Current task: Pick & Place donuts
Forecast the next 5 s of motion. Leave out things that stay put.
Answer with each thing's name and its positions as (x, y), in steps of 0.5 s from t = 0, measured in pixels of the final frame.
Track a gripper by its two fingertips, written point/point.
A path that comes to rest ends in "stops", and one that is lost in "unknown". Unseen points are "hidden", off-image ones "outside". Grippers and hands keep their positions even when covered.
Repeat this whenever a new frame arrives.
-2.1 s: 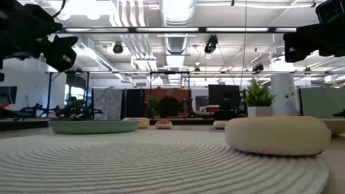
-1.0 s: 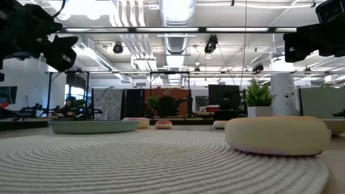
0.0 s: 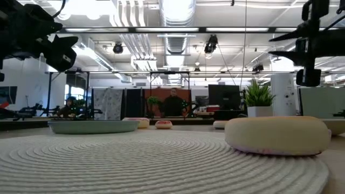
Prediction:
white donut with chocolate drizzle: hidden hidden hidden hidden hidden hidden (247, 105) (244, 73) (233, 67) (225, 57) (203, 33)
robot's left gripper: (75, 47)/(64, 36) (75, 47)/(64, 36) (75, 47)/(64, 37) (75, 47)/(64, 37) (75, 47)/(64, 37) (75, 47)/(64, 37) (75, 47)/(64, 37) (78, 34)/(69, 19) (93, 42)/(91, 30) (97, 51)/(97, 40) (115, 44)/(117, 32)
robot's right gripper: (268, 45)/(268, 54) (262, 84)/(268, 92) (261, 109)/(274, 112) (255, 118)/(267, 120) (260, 123)/(269, 124) (259, 127)/(262, 127) (247, 106)/(248, 106) (246, 77)/(246, 77) (233, 70)/(234, 70) (226, 58)/(226, 58) (204, 44)/(204, 44)

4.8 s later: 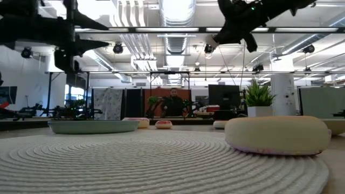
white donut with chocolate drizzle: (212, 41) (184, 18) (159, 1) hidden (166, 18) (159, 56) (154, 61) (151, 61) (148, 64) (146, 67) (133, 78)
robot's left gripper: (111, 47)/(112, 36) (120, 31)/(121, 19) (124, 16)/(122, 5) outside (137, 11)/outside (117, 46)/(117, 38) (131, 48)/(127, 49) (146, 52)/(142, 54) (148, 55)/(145, 58) (147, 60)/(147, 61) (131, 73)/(131, 73)
robot's right gripper: (212, 44)/(212, 44) (187, 26)/(187, 26) outside outside (168, 27)/(168, 27) (160, 65)/(160, 65) (156, 65)/(156, 65) (153, 62)/(153, 62) (152, 63)/(152, 64) (151, 68)/(151, 69) (147, 57)/(154, 72)

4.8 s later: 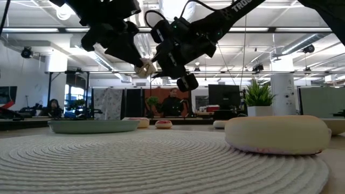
white donut with chocolate drizzle: (145, 68) (116, 91) (87, 114) (84, 119) (81, 118) (82, 121) (86, 124) stops
robot's left gripper: (142, 65)/(142, 65) (94, 91)/(94, 91) (85, 115)/(85, 115) (88, 116)/(90, 112) (75, 123)/(78, 119) (80, 103)/(82, 99) (102, 62)/(104, 55) (103, 45)/(105, 37) (103, 46)/(105, 37) stops
robot's right gripper: (148, 65)/(153, 75) (160, 44)/(169, 59) (166, 47)/(175, 60) (166, 48)/(175, 61) (169, 54)/(179, 66) (220, 84)/(229, 86) (246, 110)/(255, 109) (245, 123)/(254, 122) (236, 119)/(243, 119) (230, 123)/(235, 124) (236, 125)/(236, 125)

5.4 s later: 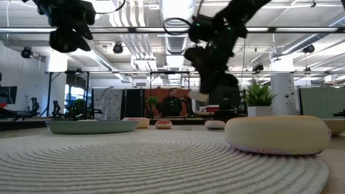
pale cream donut: (198, 96) (140, 96) (116, 115) (114, 120) (113, 124) stops
robot's left gripper: (89, 48)/(91, 39) (70, 43)/(72, 35) stops
robot's right gripper: (200, 98)/(200, 98) (144, 98)/(144, 98) (122, 114)/(122, 114) (126, 107)/(134, 109) (137, 63)/(145, 66) (162, 73)/(168, 74) (181, 82)/(186, 83) (221, 108)/(225, 107) (216, 109)/(218, 108) (216, 110)/(217, 108) (224, 115)/(218, 113)

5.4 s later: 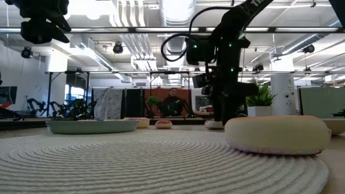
donut with blue icing: (216, 125) (219, 125) (188, 100) (153, 52) (133, 30) (129, 20) (133, 21) (136, 21) (136, 17) (137, 13) (136, 12)
robot's left gripper: (70, 45)/(72, 38) (70, 45)/(72, 38) (70, 45)/(72, 38) (77, 39)/(77, 32) (94, 35)/(96, 30) (99, 22)/(105, 23) (116, 21)/(120, 26) (118, 2)/(124, 3) (137, 2)/(141, 6) (128, 5)/(132, 9) (130, 9)/(134, 13)
robot's right gripper: (225, 125)/(218, 123) (225, 130)/(222, 128) (194, 106)/(194, 106) (145, 31)/(145, 31) (134, 32)/(134, 33) (129, 9)/(128, 9) (134, 18)/(134, 19) (138, 16)/(138, 16) (139, 12)/(139, 12) (137, 9)/(137, 9) (137, 8)/(136, 9)

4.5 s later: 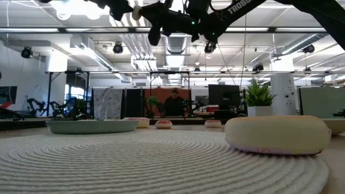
donut with blue icing: (137, 13) (136, 12) (136, 12) (136, 12) (136, 13) (135, 18) (129, 25) (112, 46) (90, 82) (92, 104) (94, 114)
robot's left gripper: (127, 5)/(132, 9) (130, 9)/(134, 13) (132, 13)/(136, 17) (132, 14)/(135, 16) (132, 13)/(135, 16) (135, 18)/(136, 19) (130, 24)/(130, 24) (110, 40)/(110, 40) (87, 84)/(87, 84) (90, 107)/(90, 107) (93, 122)/(93, 122)
robot's right gripper: (137, 9)/(137, 9) (137, 8)/(136, 9) (136, 8)/(136, 8) (135, 10)/(135, 10) (135, 11)/(135, 11) (136, 14)/(135, 18) (139, 13)/(137, 22) (154, 41)/(158, 52) (170, 47)/(176, 55) stops

